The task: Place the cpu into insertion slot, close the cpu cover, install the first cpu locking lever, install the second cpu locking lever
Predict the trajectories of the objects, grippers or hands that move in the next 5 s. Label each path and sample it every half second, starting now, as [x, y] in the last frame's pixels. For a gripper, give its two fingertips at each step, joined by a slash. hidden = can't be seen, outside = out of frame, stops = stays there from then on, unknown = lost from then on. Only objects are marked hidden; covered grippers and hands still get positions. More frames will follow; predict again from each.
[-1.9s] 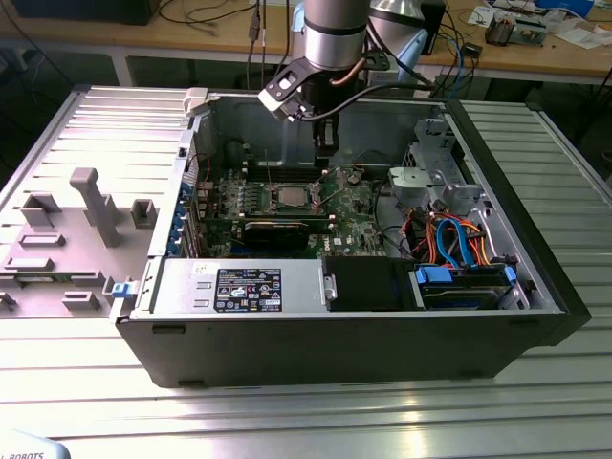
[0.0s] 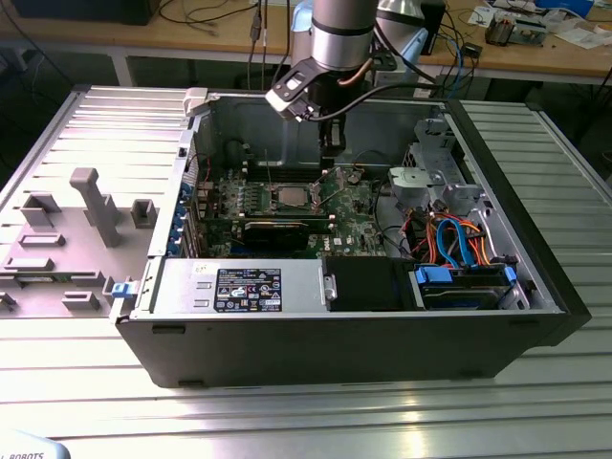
gripper: [326, 166]/[326, 166] [327, 166]/[327, 166] [327, 166]/[327, 166] [327, 166]/[327, 166] [327, 166]/[327, 166] [333, 166]/[333, 166] [333, 166]/[333, 166] [334, 166]/[334, 166] [339, 167]/[339, 166] [344, 167]/[344, 167] [348, 168]/[348, 168]

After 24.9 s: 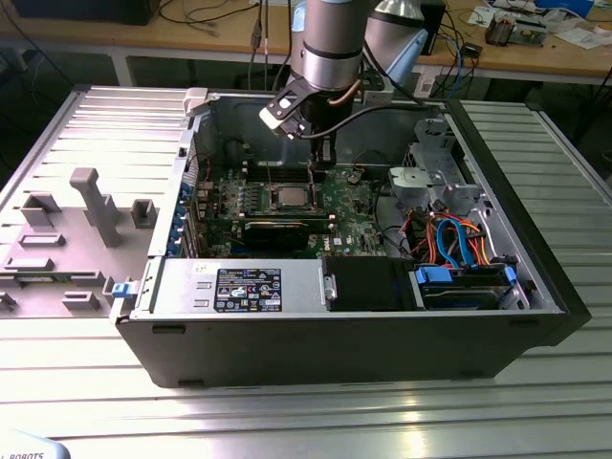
metal CPU socket cover: [312, 182] [305, 187] [298, 192] [294, 195] stops
gripper: [318, 179]/[318, 179] [316, 179]/[316, 179] [313, 179]/[313, 179] [306, 180]/[306, 180] [304, 181]/[304, 180] [304, 181]/[304, 180] [303, 181]/[303, 180] [299, 181]/[299, 181] [286, 188]/[286, 188] [282, 190]/[282, 190] [281, 193]/[281, 193]

